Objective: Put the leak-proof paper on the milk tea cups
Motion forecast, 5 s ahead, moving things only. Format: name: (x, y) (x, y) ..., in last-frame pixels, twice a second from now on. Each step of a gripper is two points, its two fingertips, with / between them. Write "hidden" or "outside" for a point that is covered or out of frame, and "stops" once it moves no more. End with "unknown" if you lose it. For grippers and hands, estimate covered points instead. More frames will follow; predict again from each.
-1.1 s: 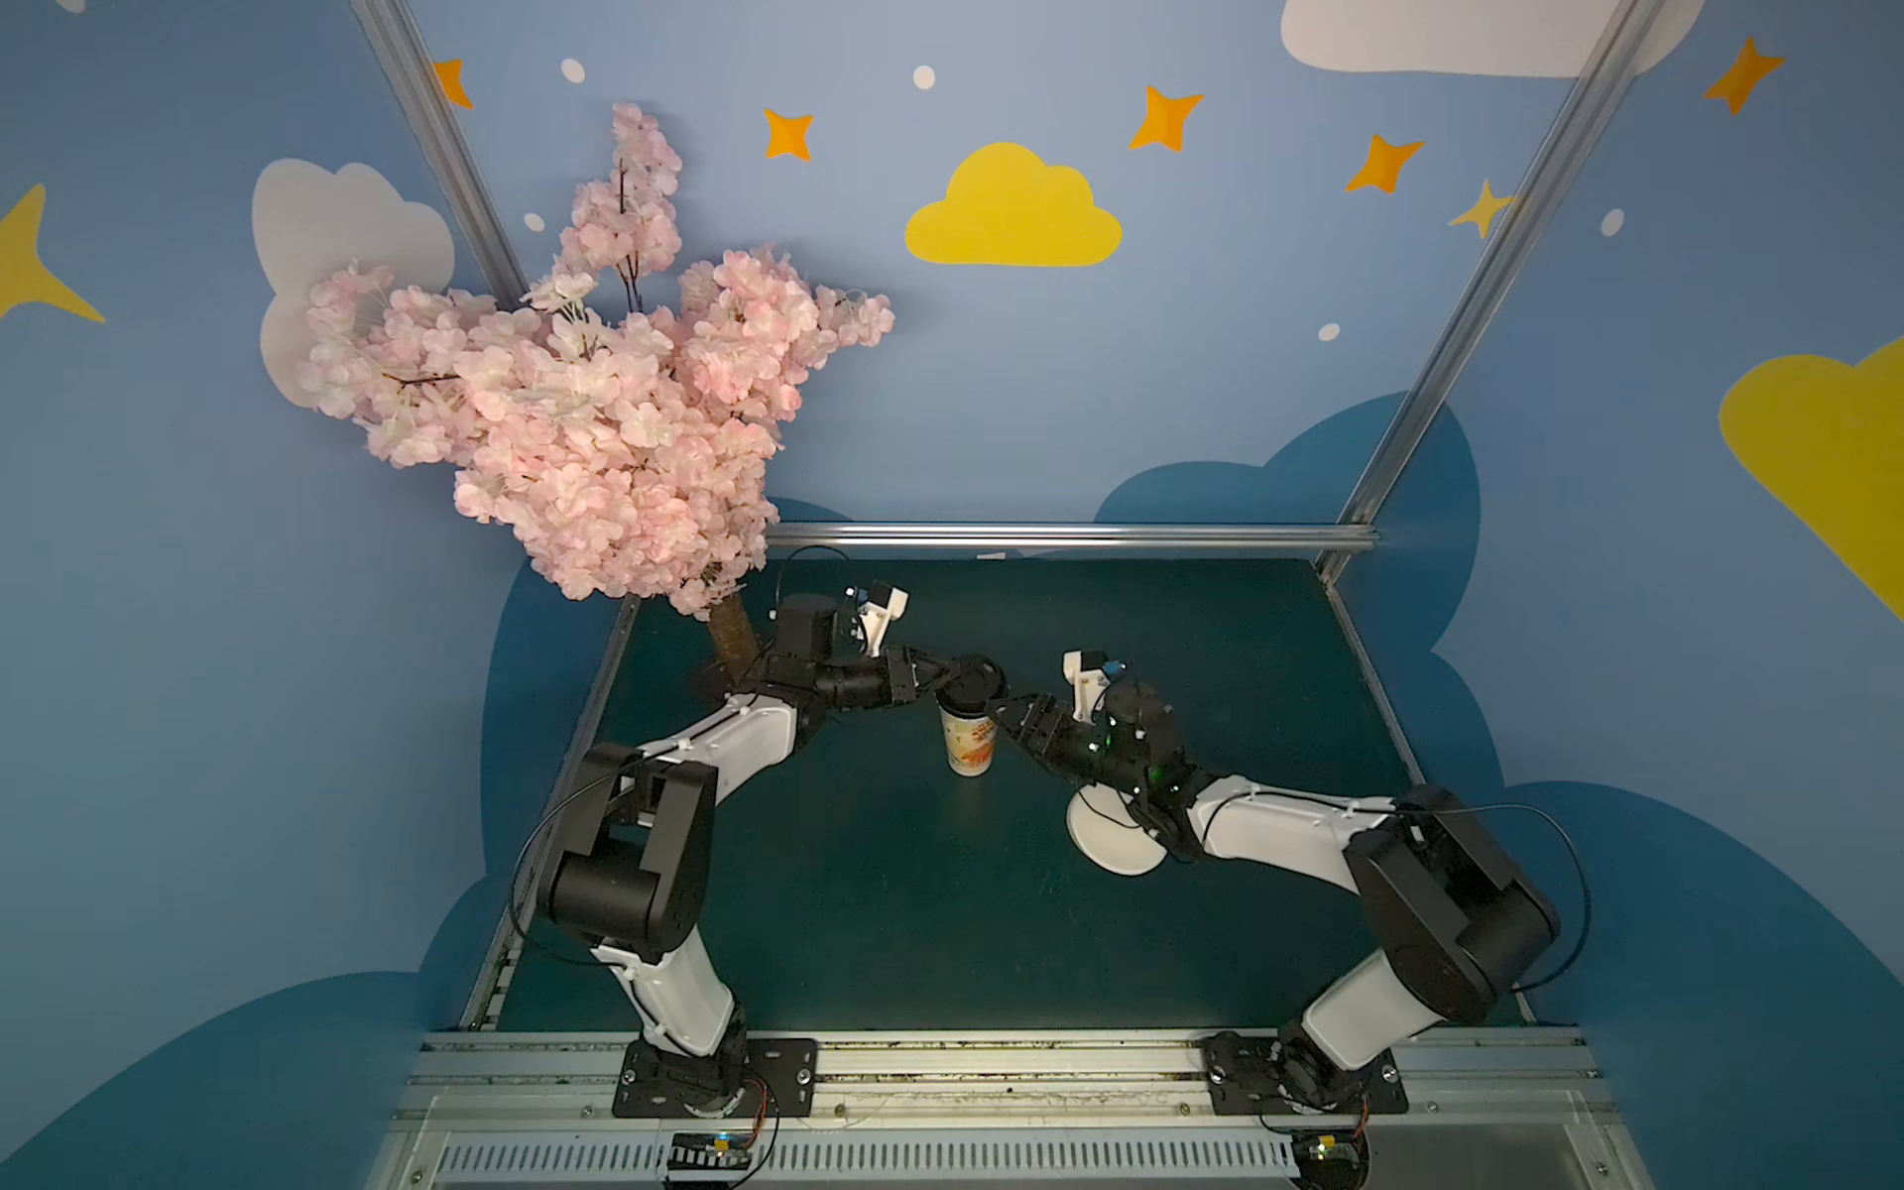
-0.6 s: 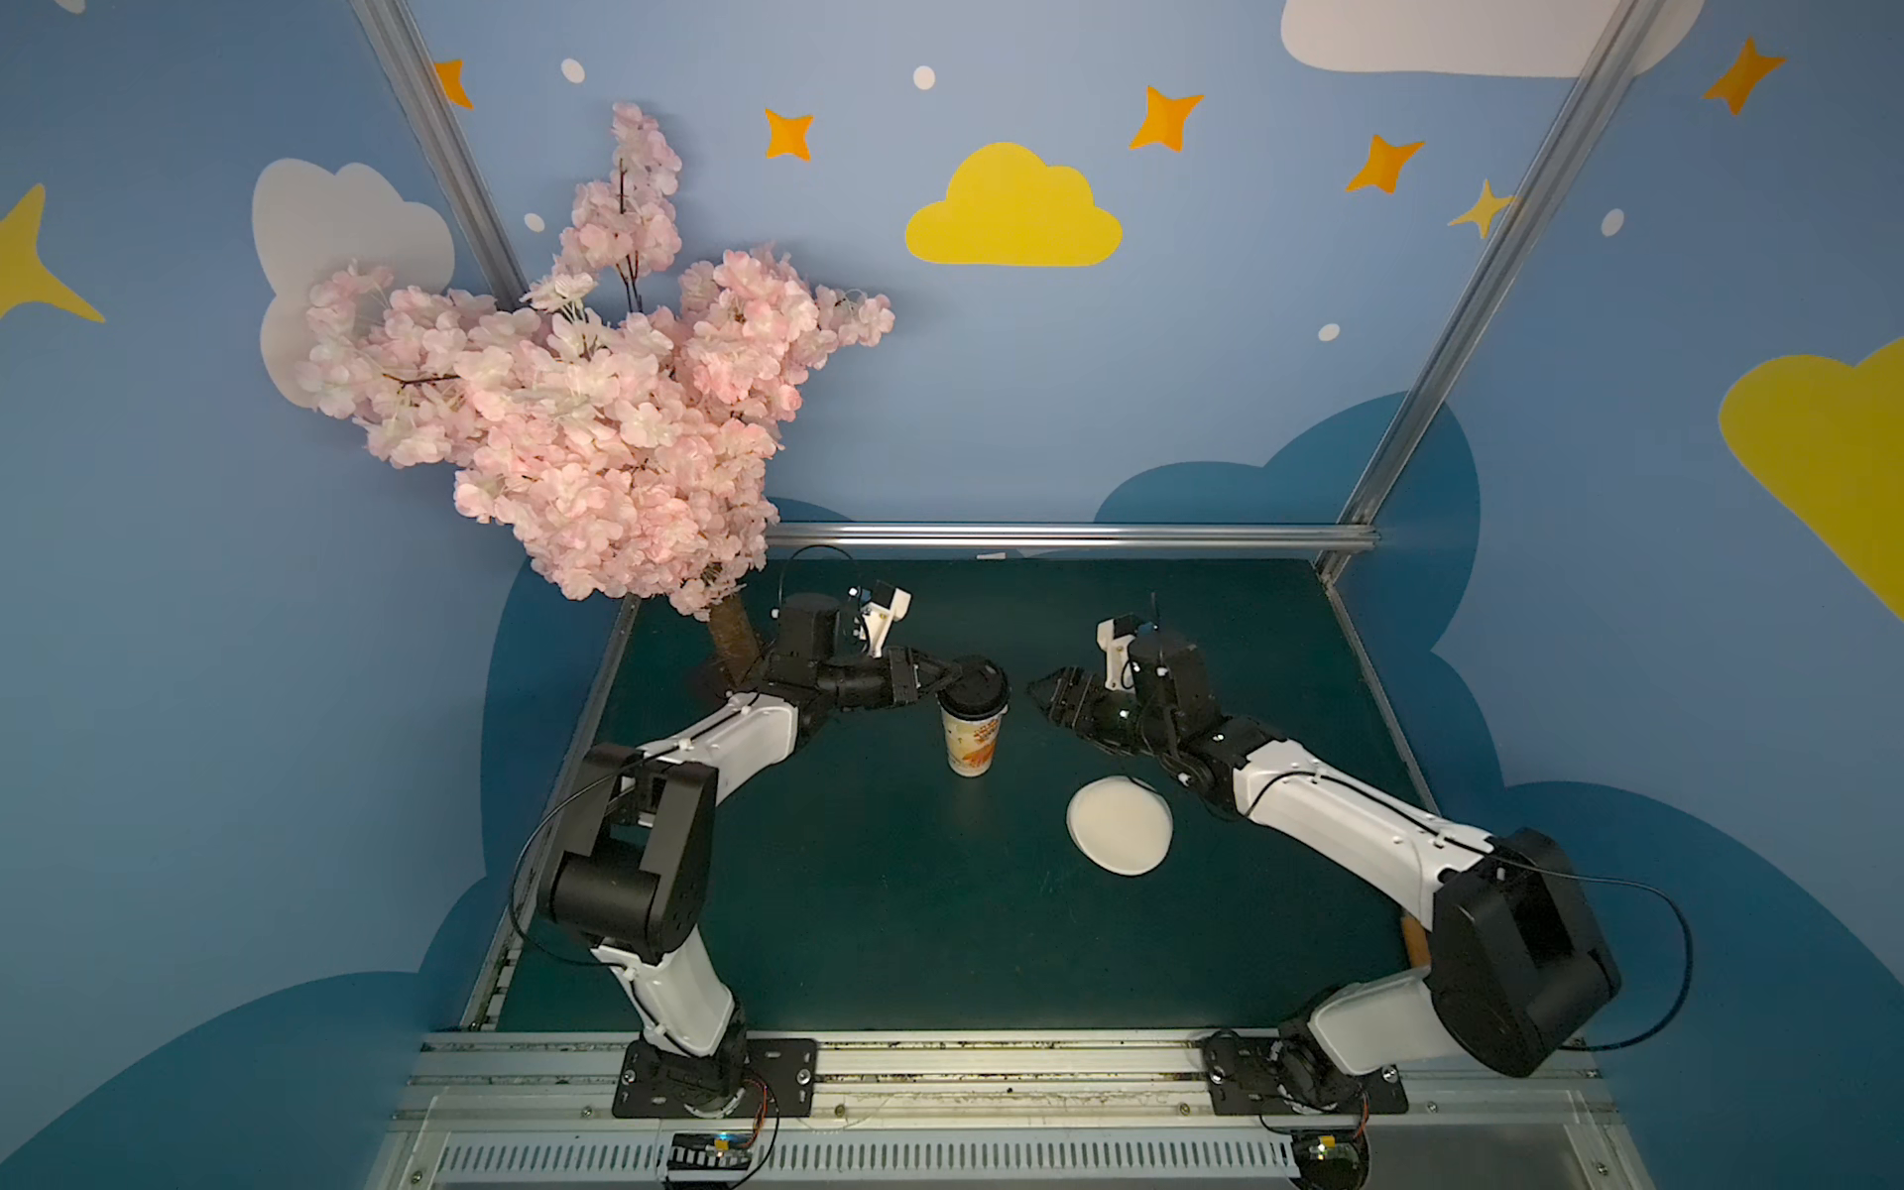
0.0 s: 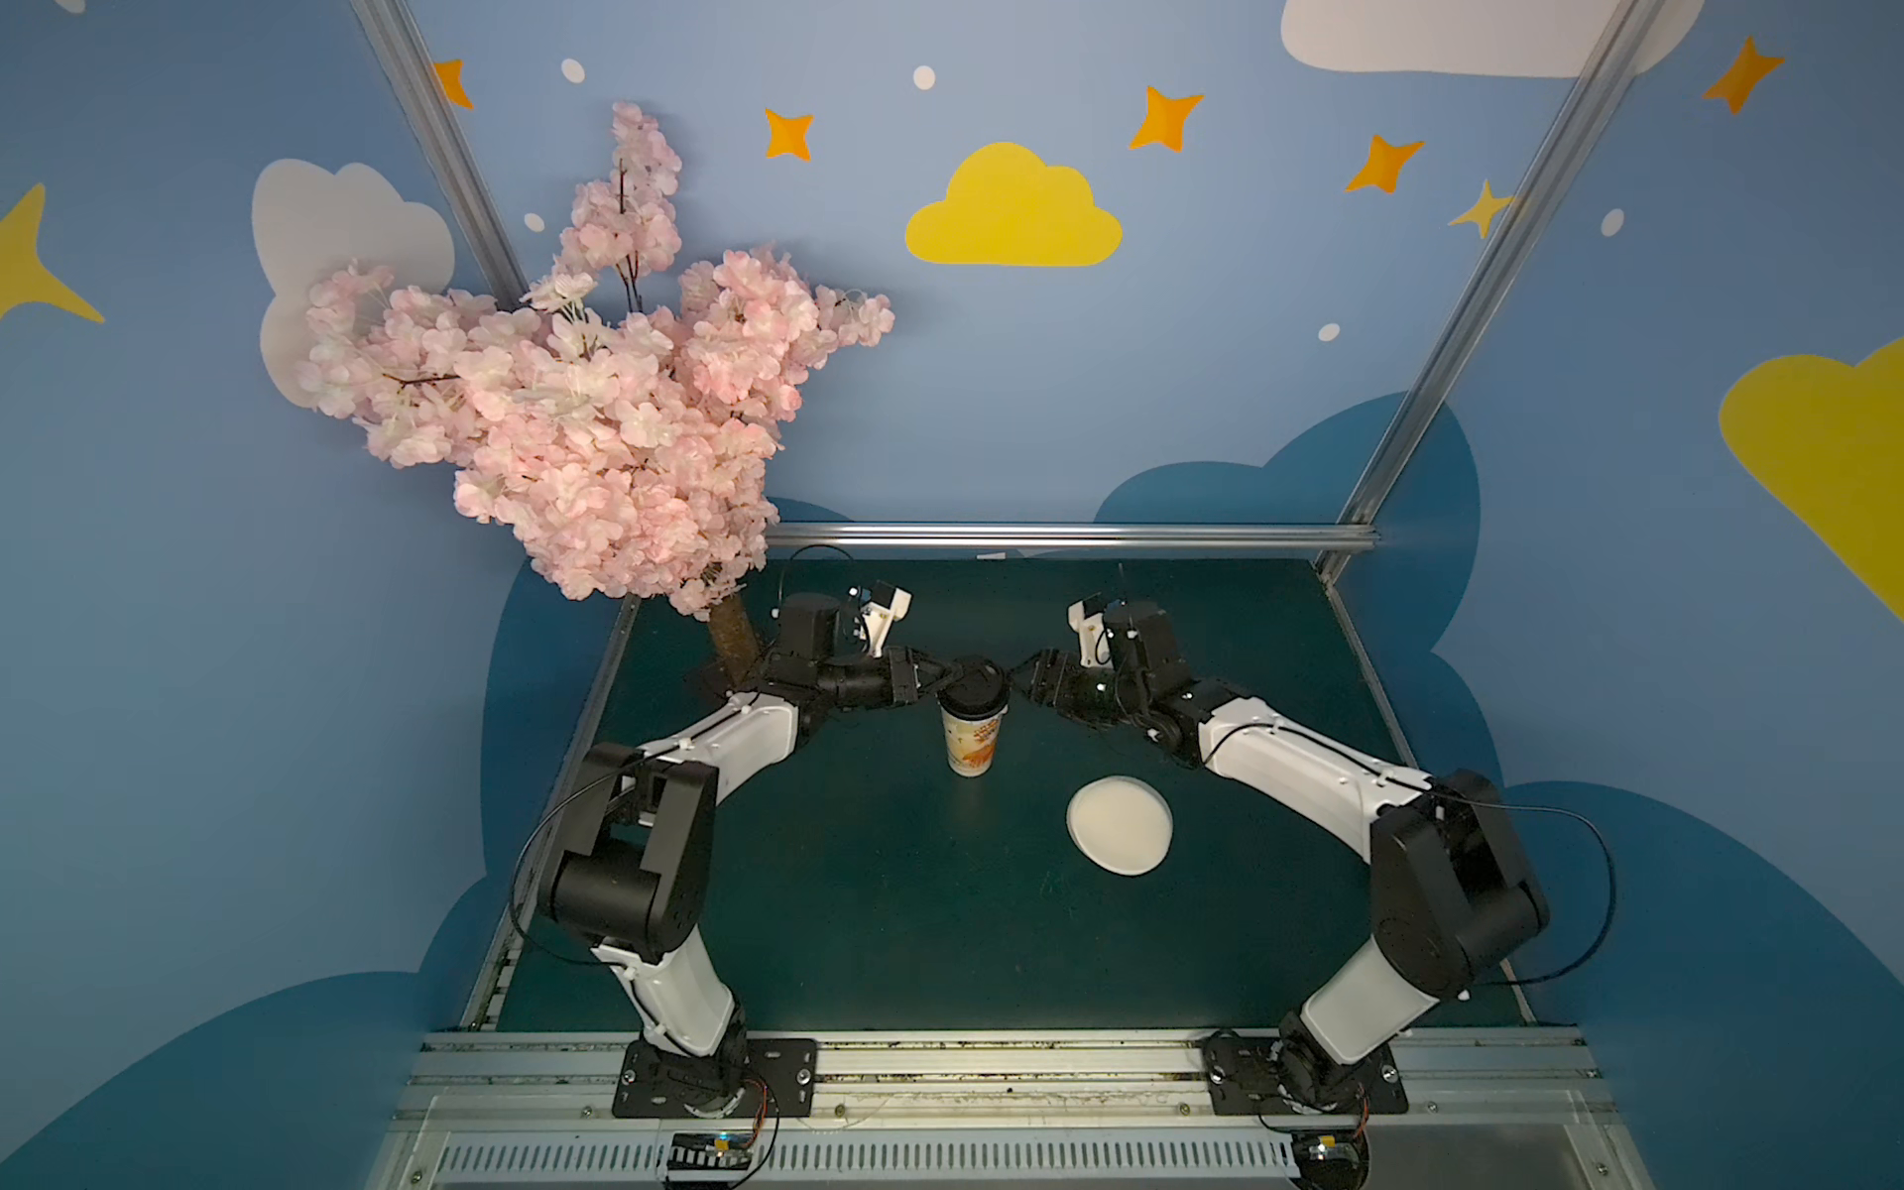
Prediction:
left gripper: (955, 666)/(949, 681) (955, 666)/(949, 681) (955, 666)/(949, 681) (955, 666)/(949, 682) (955, 667)/(949, 685) (955, 669)/(946, 690) (951, 667)/(942, 688) (946, 663)/(937, 684) (951, 659)/(939, 677) (875, 691)/(867, 711) (816, 740)/(812, 759)
right gripper: (1003, 684)/(1009, 672) (997, 688)/(1003, 673) (997, 691)/(1006, 675) (997, 696)/(1006, 675) (998, 697)/(1006, 676) (1006, 702)/(1012, 679) (1010, 704)/(1014, 680) (1009, 699)/(1015, 675) (1015, 692)/(1021, 671) (1136, 716)/(1142, 695) (1206, 761)/(1210, 740)

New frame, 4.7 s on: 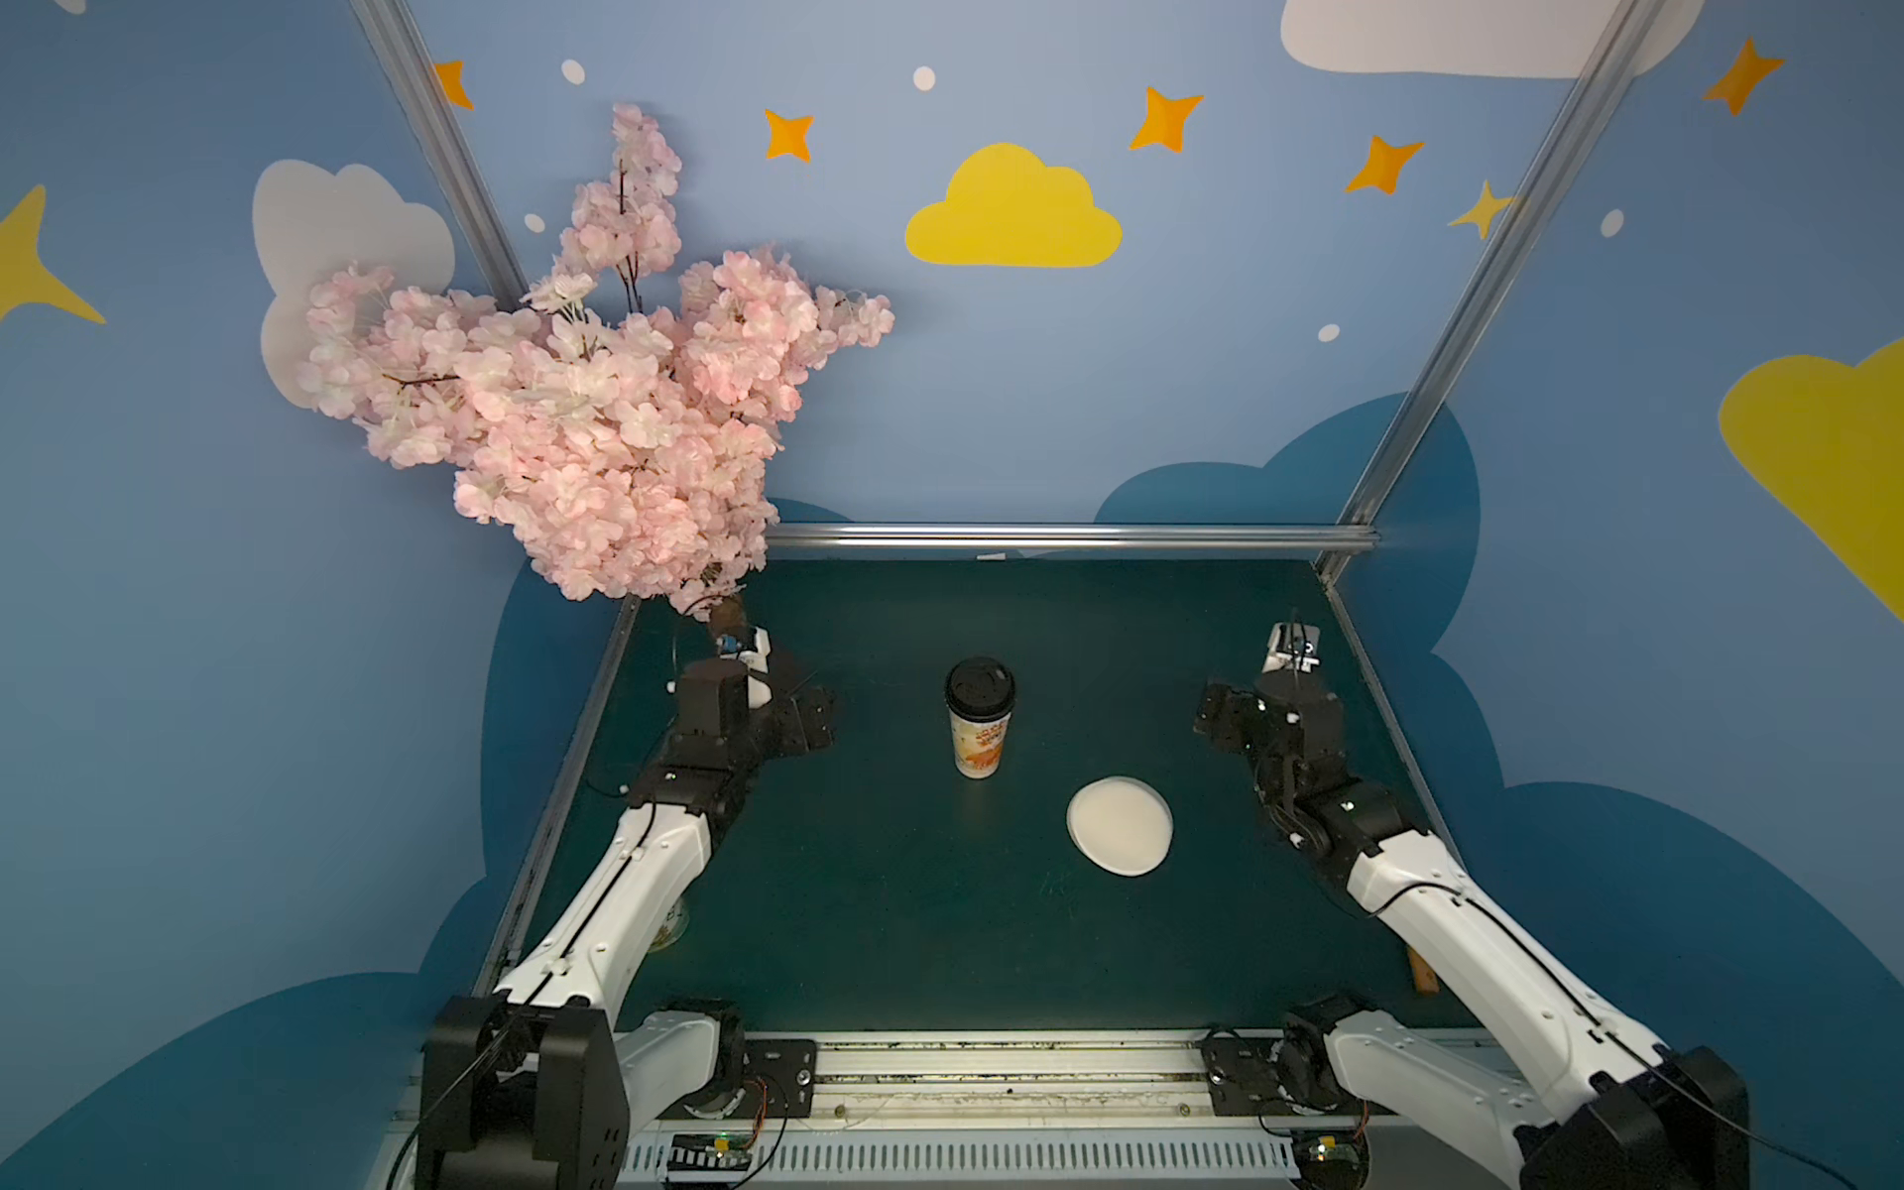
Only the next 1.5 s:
left gripper: (836, 708)/(830, 729) (806, 756)/(803, 773) stops
right gripper: (1196, 729)/(1202, 708) (1211, 776)/(1214, 756) (1207, 777)/(1210, 756) (1194, 765)/(1195, 744)

